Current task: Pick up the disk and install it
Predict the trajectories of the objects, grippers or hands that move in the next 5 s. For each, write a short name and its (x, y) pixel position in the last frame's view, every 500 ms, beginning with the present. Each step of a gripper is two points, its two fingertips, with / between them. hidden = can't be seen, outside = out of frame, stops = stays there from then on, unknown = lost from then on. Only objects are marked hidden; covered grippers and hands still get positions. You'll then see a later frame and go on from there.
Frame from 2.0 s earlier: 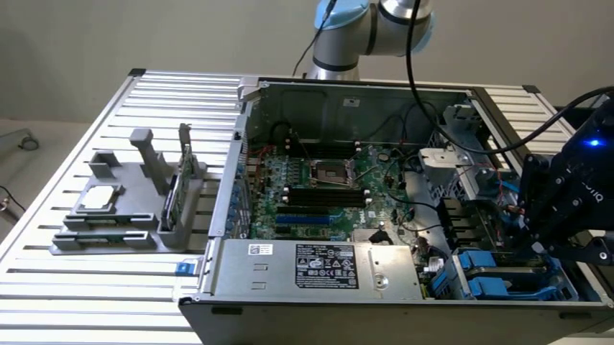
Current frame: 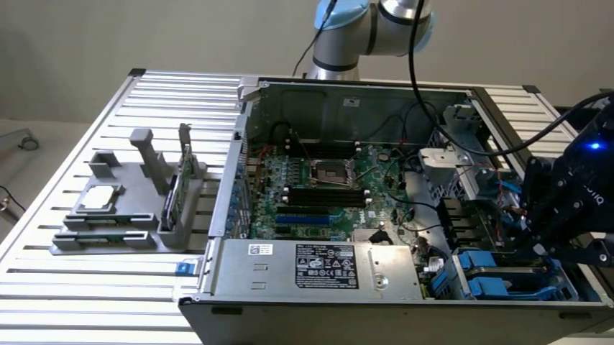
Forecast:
gripper: (518, 257)/(515, 252) (518, 258)/(515, 253) (517, 258)/(515, 253) (518, 259)/(515, 254) (518, 259)/(515, 254) (518, 260)/(515, 255) (518, 260)/(515, 254) (525, 265)/(514, 244) (533, 261)/(519, 236) (541, 254)/(527, 228) (547, 249)/(532, 223)

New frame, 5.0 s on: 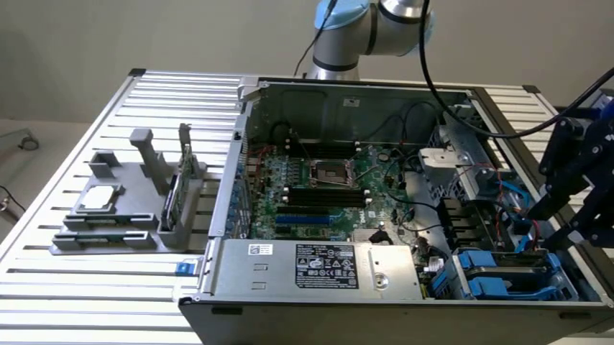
gripper: (547, 249)/(532, 223) (541, 249)/(526, 222) (531, 246)/(517, 220) (525, 245)/(511, 219) (520, 247)/(507, 221) (517, 246)/(504, 220) (515, 243)/(502, 218) (512, 240)/(503, 222) (511, 240)/(504, 227) (509, 239)/(502, 227) (505, 234)/(502, 228)

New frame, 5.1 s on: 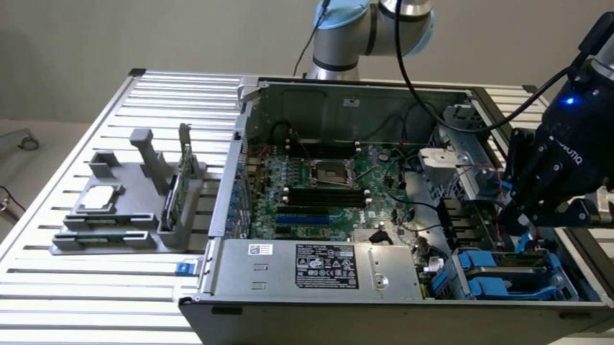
gripper: (505, 234)/(502, 228) (503, 233)/(501, 228) (501, 233)/(499, 229) (500, 234)/(498, 230) (499, 237)/(497, 233) (498, 242)/(496, 238) (499, 248)/(497, 244) (499, 251)/(497, 246) stops

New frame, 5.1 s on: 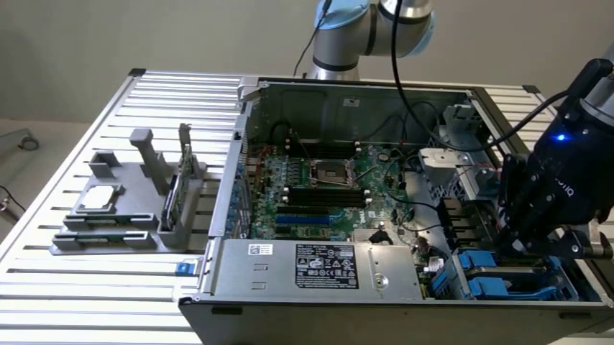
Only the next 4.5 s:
gripper: (499, 255)/(497, 250) (500, 256)/(498, 251) (502, 256)/(499, 252) (502, 257)/(499, 252) (501, 258)/(499, 254) (501, 259)/(498, 255) (505, 260)/(498, 248) (511, 259)/(499, 239) (498, 258)/(487, 238) (485, 255)/(476, 239)

